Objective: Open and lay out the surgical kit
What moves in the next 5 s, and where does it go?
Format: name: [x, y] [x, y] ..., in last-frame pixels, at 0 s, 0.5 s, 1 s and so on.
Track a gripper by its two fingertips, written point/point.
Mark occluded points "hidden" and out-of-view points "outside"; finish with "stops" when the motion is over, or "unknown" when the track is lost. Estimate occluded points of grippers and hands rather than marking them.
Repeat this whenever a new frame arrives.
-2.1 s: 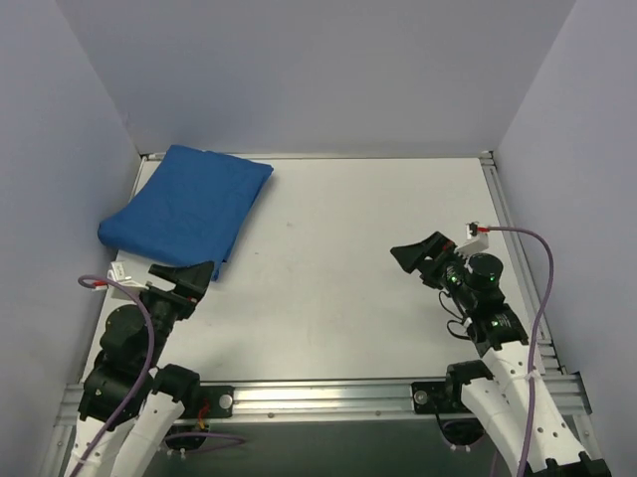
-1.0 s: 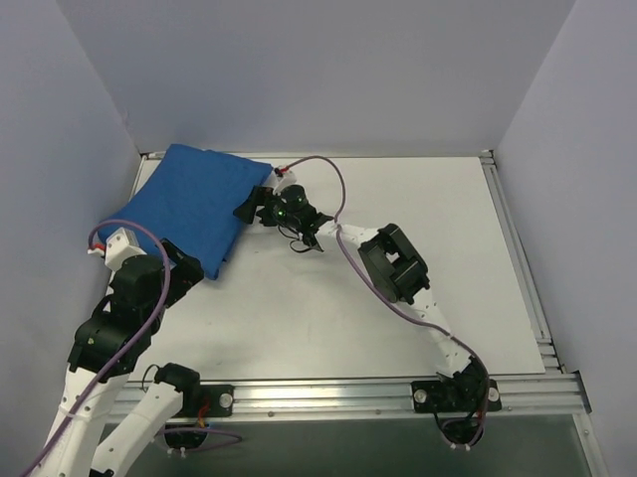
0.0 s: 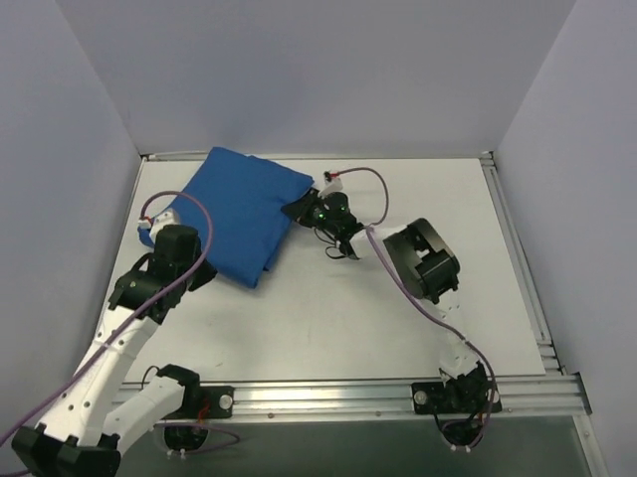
blue surgical drape: [232, 214] [292, 230] [312, 231] [326, 223] stops
left gripper: [189, 248]/[216, 271] [229, 260]/[242, 274] [249, 256]/[256, 268] [258, 230]/[266, 245] [272, 205]/[287, 242] [326, 220]/[332, 259] [336, 217]/[339, 256] [354, 219]/[347, 257] [359, 222]/[349, 260] [371, 232]/[358, 265] [367, 243]/[363, 251]
right gripper: [282, 209]/[290, 217] [334, 239]/[341, 248] [336, 257]/[344, 268] [342, 251]/[351, 265] [398, 225]/[403, 238] [380, 241]/[392, 252] [380, 246]/[392, 256] [377, 241]/[392, 252] [380, 247]/[392, 257] [389, 247]/[394, 256] [389, 233]/[395, 241]

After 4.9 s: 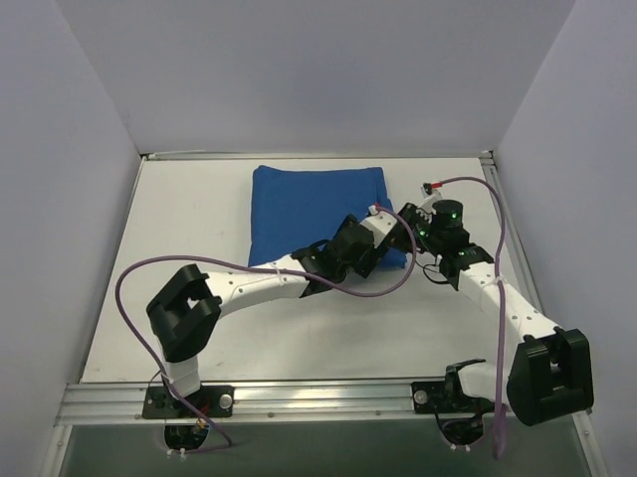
blue surgical drape: [323, 222] [317, 215] [261, 231] [261, 231] [261, 231] [261, 231] [267, 228] [304, 227] [320, 227] stops
left gripper: [386, 250]/[381, 258] [255, 202]/[259, 207] [104, 238]/[178, 231] [179, 210]/[205, 239] [167, 205]/[201, 237] [167, 205]/[202, 237] [179, 204]/[210, 238] [194, 206]/[220, 239] [204, 206]/[225, 240] [213, 195]/[233, 232] [216, 199]/[235, 235]
right gripper: [391, 237]/[396, 244] [373, 207]/[390, 222] [289, 230]/[296, 267] [244, 264]/[266, 290] [265, 258]/[278, 272] [269, 260]/[278, 268] [362, 208]/[370, 216] [410, 203]/[428, 222] [404, 192]/[422, 203] [378, 166]/[398, 179] [369, 166]/[387, 179]

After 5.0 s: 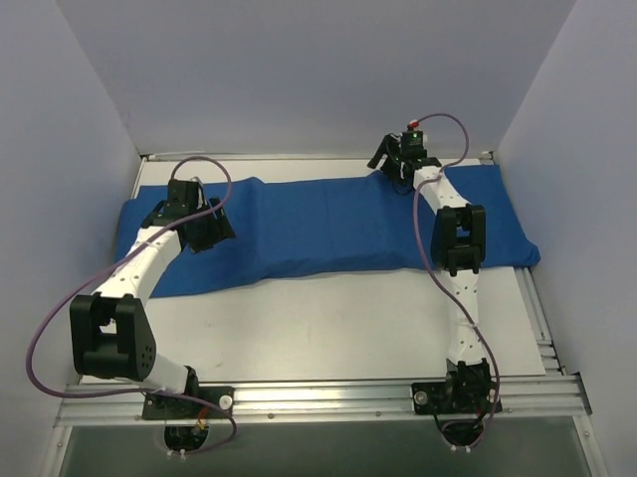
blue surgical drape: [320, 227] [320, 227] [321, 225] [323, 223] [324, 226] [324, 229] [324, 229] [325, 229] [328, 230] [338, 236] [338, 236]
left gripper: [216, 199]/[235, 236] [216, 198]/[235, 235] [216, 196]/[235, 233] [215, 193]/[234, 231] [210, 195]/[229, 232] [210, 197]/[229, 234] [212, 197]/[231, 234] [214, 196]/[232, 233] [214, 195]/[232, 233] [214, 193]/[233, 230] [199, 191]/[224, 230]
right gripper: [368, 166]/[386, 179] [369, 171]/[382, 180] [374, 169]/[381, 174] [382, 156]/[388, 161] [392, 208]/[400, 212] [387, 223]/[416, 233] [395, 199]/[420, 208] [398, 206]/[420, 213] [419, 230]/[430, 237] [426, 290]/[458, 302] [345, 205]/[373, 203]

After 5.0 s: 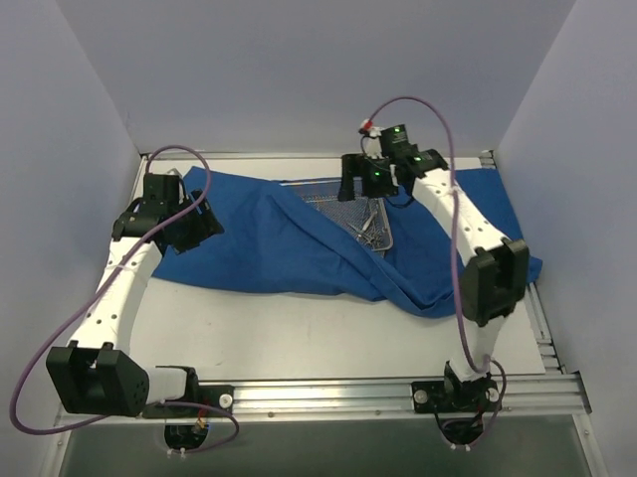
blue surgical drape: [338, 236] [338, 236] [338, 248] [338, 266] [338, 267] [337, 267] [337, 266] [342, 255] [345, 249] stops
wire mesh tray: [324, 221] [324, 221] [324, 221] [324, 221] [324, 221] [324, 221] [324, 221] [324, 208] [324, 201] stops
steel surgical instruments: [367, 227] [367, 227] [367, 227] [367, 227] [367, 227] [367, 227] [367, 227] [367, 214] [366, 207] stops
left gripper: [198, 191]/[223, 231] [195, 197]/[223, 237] [185, 196]/[213, 233] [173, 194]/[196, 223] [202, 214]/[199, 236] [216, 217]/[211, 237] [217, 218]/[213, 237] [215, 208]/[218, 218] [202, 196]/[195, 212] [186, 185]/[164, 212] [185, 226]/[162, 247]
right gripper: [340, 200]/[368, 197] [317, 217]/[334, 212] [295, 278]/[306, 276] [276, 362]/[284, 363] [375, 210]/[385, 214] [418, 215]/[426, 220] [419, 214]/[427, 219] [418, 194]/[426, 200] [409, 188]/[423, 198] [397, 188]/[419, 202] [363, 198]/[388, 210]

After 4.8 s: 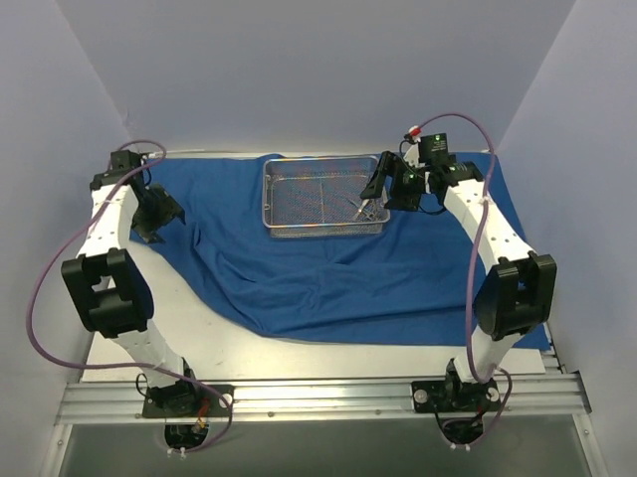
blue surgical drape: [346, 246] [346, 246] [346, 246] [339, 250] [332, 257] [322, 263] [315, 266] stops
left gripper: [184, 221]/[161, 241] [187, 236]/[162, 257] [181, 253]/[171, 264] [171, 284]/[168, 291] [154, 307]/[151, 318] [166, 253]/[163, 266] [186, 204]/[185, 216] [204, 220]/[204, 230] [209, 212]/[208, 219] [199, 209]/[196, 214] [214, 191]/[204, 200]
right gripper: [361, 196]/[386, 208] [365, 202]/[390, 214] [362, 205]/[387, 215] [339, 216]/[365, 223] [322, 219]/[347, 224] [339, 208]/[363, 215] [382, 201]/[399, 207] [417, 216]/[424, 220] [418, 223]/[426, 226] [414, 215]/[422, 218] [463, 210]/[471, 214]

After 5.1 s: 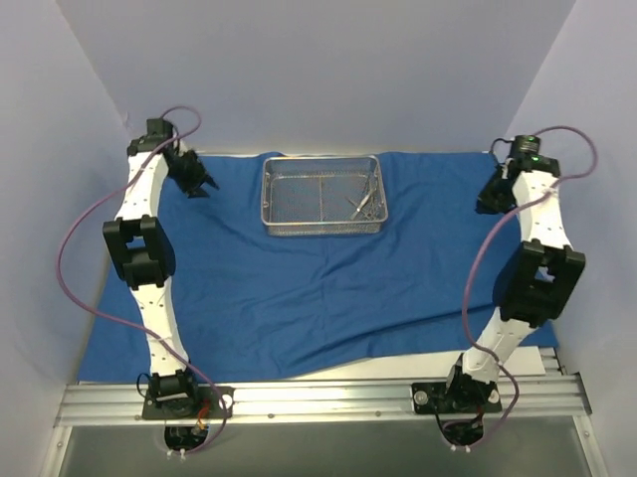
left gripper: [218, 187]/[207, 196] [254, 209]/[242, 218] [256, 203]/[244, 212] [256, 204]/[244, 212] [253, 204]/[242, 212] [251, 203]/[239, 211] [232, 207]/[221, 216] [211, 207]/[201, 216] [209, 197]/[202, 203] [209, 193]/[204, 197] [202, 196]/[196, 200]
right gripper: [476, 209]/[485, 213] [496, 288]/[503, 291] [476, 314]/[482, 319] [486, 299]/[493, 303] [469, 290]/[476, 293] [465, 266]/[472, 270] [459, 231]/[466, 235] [451, 214]/[458, 217] [441, 193]/[448, 197] [424, 187]/[431, 192] [422, 183]/[429, 188]

